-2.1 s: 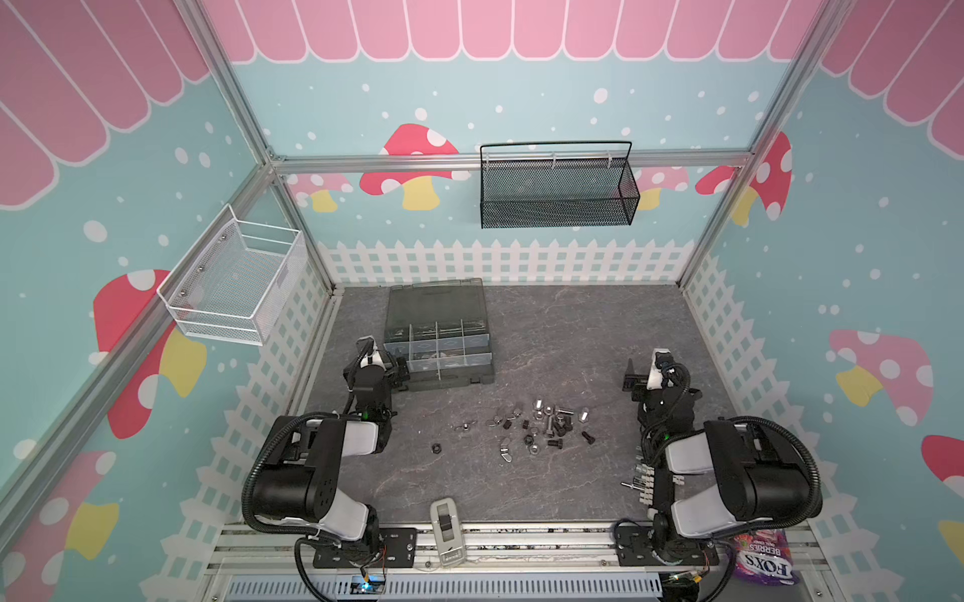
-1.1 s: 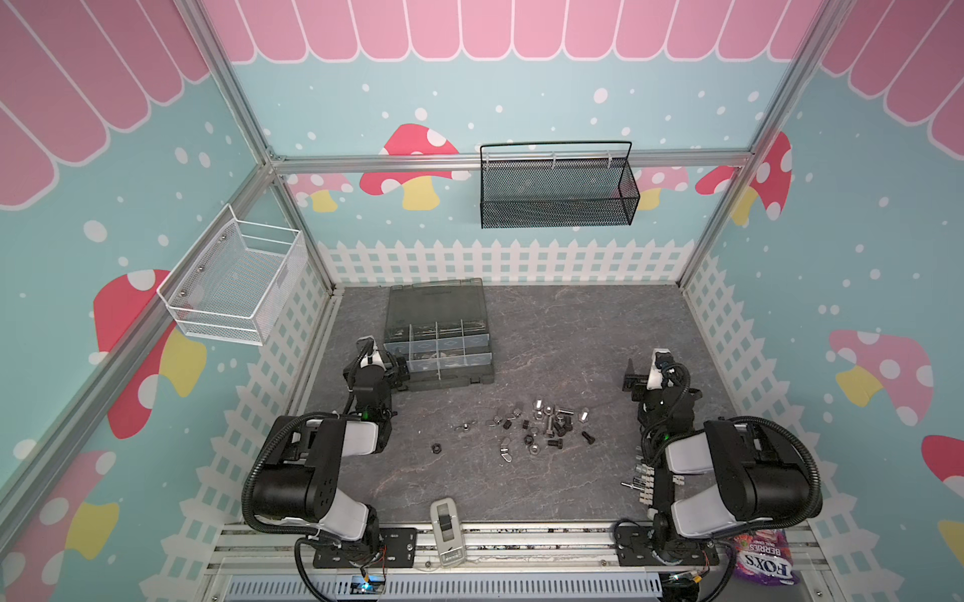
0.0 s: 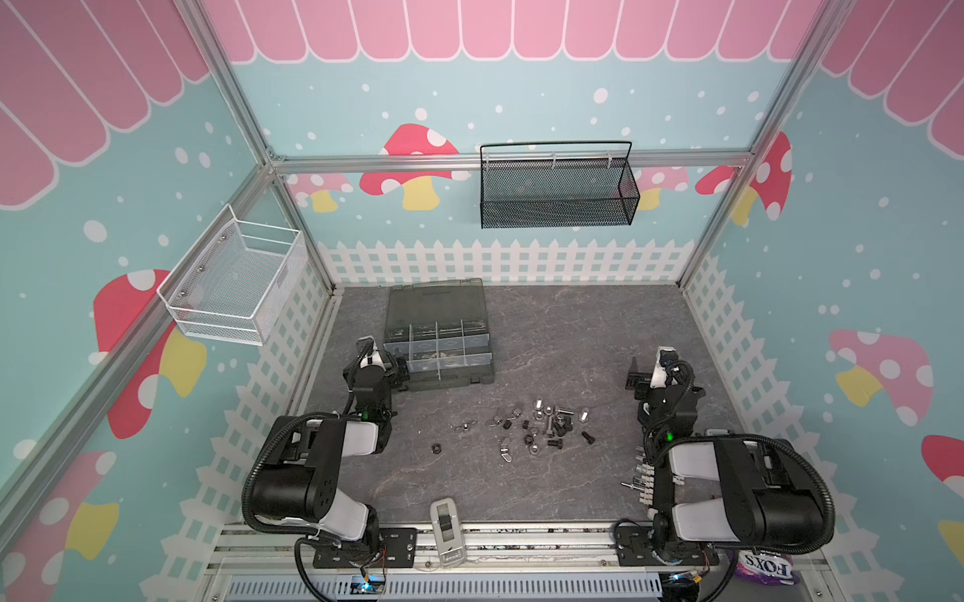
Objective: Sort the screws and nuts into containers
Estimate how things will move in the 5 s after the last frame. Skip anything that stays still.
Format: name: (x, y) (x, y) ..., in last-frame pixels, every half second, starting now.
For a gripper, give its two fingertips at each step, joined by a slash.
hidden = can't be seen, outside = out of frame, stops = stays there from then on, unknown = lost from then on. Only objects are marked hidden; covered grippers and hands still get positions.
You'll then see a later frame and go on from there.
left gripper: (359, 346)/(374, 343) (347, 350)/(362, 347) (362, 366)/(378, 364) (417, 400)/(432, 404) (449, 422)/(462, 428) (456, 427)/(467, 433) (459, 427)/(465, 431) (459, 427)/(464, 430) (457, 422)/(461, 425) (432, 387)/(437, 389) (416, 373)/(421, 374)
right gripper: (660, 351)/(675, 352) (658, 337)/(673, 340) (638, 339)/(652, 341) (616, 355)/(628, 355) (612, 363)/(624, 363) (616, 363)/(628, 364) stops

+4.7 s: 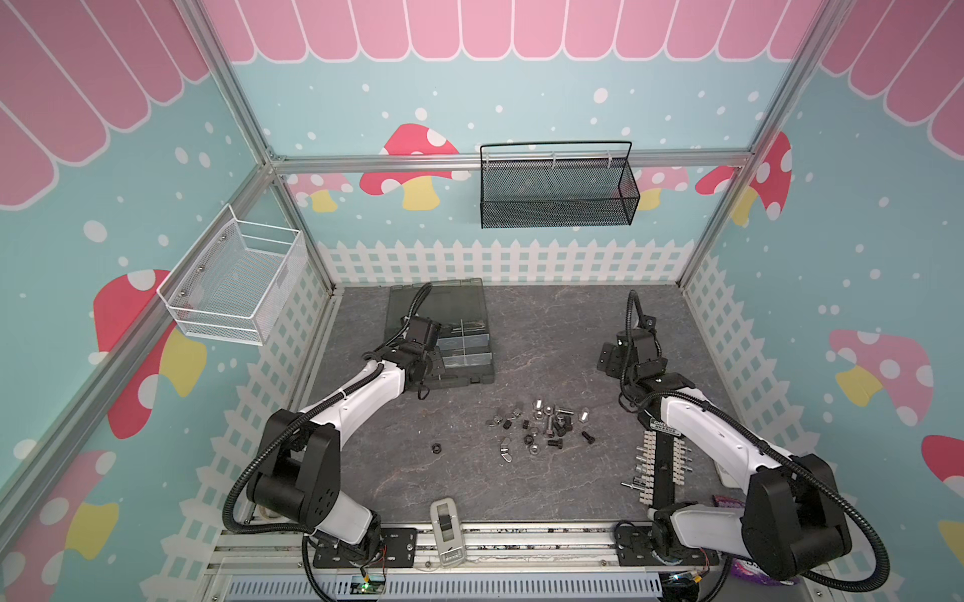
left gripper: (419, 370)/(423, 372) (414, 375)/(419, 376) (413, 373)/(421, 375) (424, 378)/(435, 382) (477, 410)/(487, 417) (487, 421)/(496, 428) (492, 420)/(497, 425) (493, 420)/(497, 423) (482, 412)/(487, 415) (431, 378)/(435, 379) (399, 373)/(404, 375)

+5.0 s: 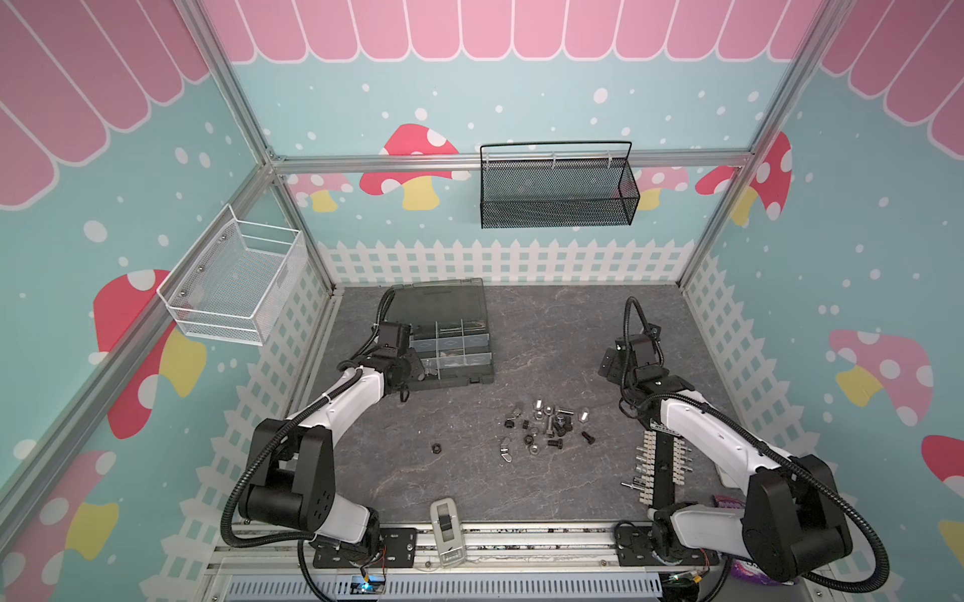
left gripper: (399, 373)/(404, 375) (394, 375)/(398, 377) (389, 376)/(395, 378) (392, 377)/(403, 380) (432, 386)/(442, 391) (484, 401)/(494, 408) (505, 411)/(514, 418) stops

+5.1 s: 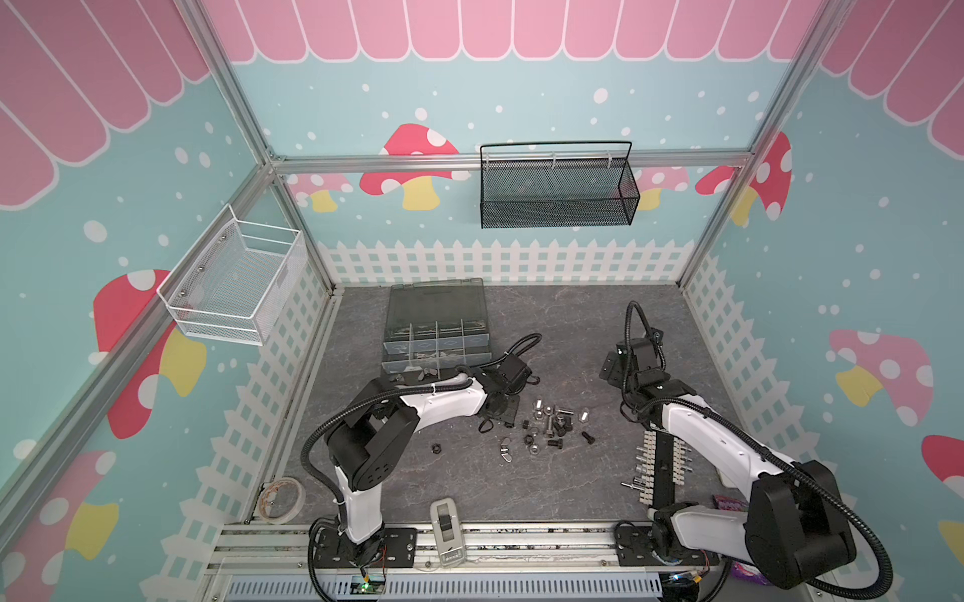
left gripper: (503, 411)/(508, 414) (477, 394)/(482, 397) (434, 383)/(439, 385) (399, 374)/(404, 375) (399, 375)/(407, 377) (396, 376)/(407, 378) (402, 382)/(413, 385) (456, 414)/(467, 420) (477, 428)/(486, 435) (498, 442)/(506, 450) (504, 447)/(510, 453)

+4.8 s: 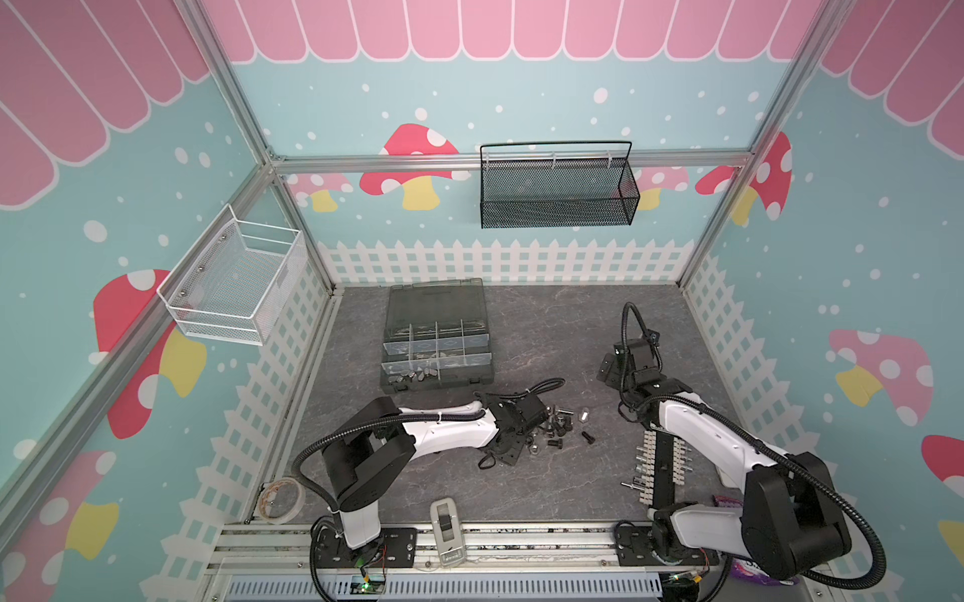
left gripper: (503, 447)/(509, 453) (506, 446)/(510, 452) (508, 446)/(512, 451) (495, 431)/(499, 434) (460, 399)/(464, 402) (424, 374)/(428, 377) (414, 373)/(419, 374) (418, 375)/(422, 377) (420, 376)/(425, 378) (428, 376)/(434, 378) (433, 374)/(442, 377)

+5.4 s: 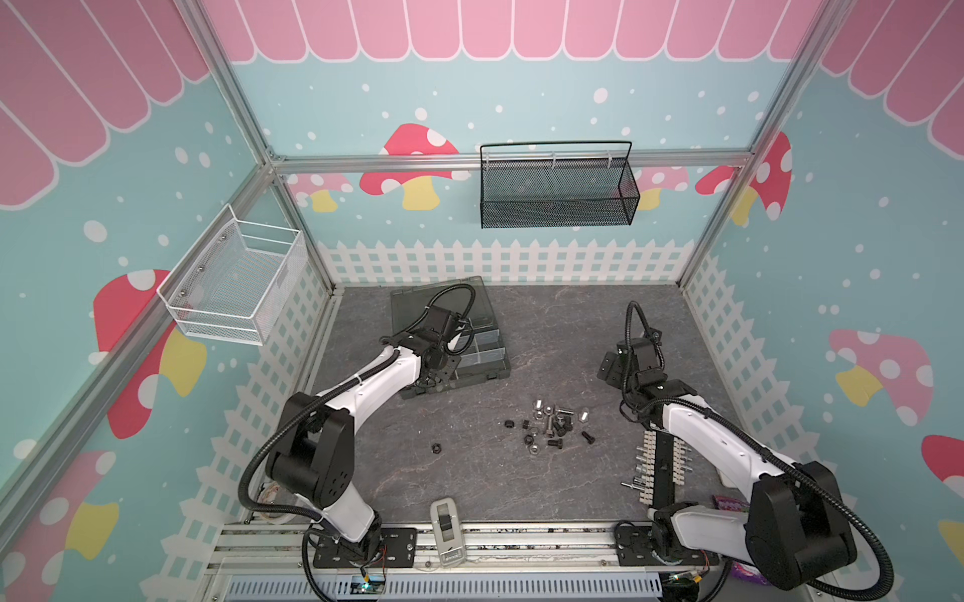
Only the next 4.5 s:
left gripper: (431, 370)/(440, 373) (426, 364)/(437, 367) (429, 384)/(439, 388) (432, 409)/(442, 414) (436, 431)/(447, 436) (433, 441)/(443, 447) (432, 445)/(441, 450) (434, 445)/(440, 450) (432, 431)/(438, 435) (417, 384)/(423, 386)

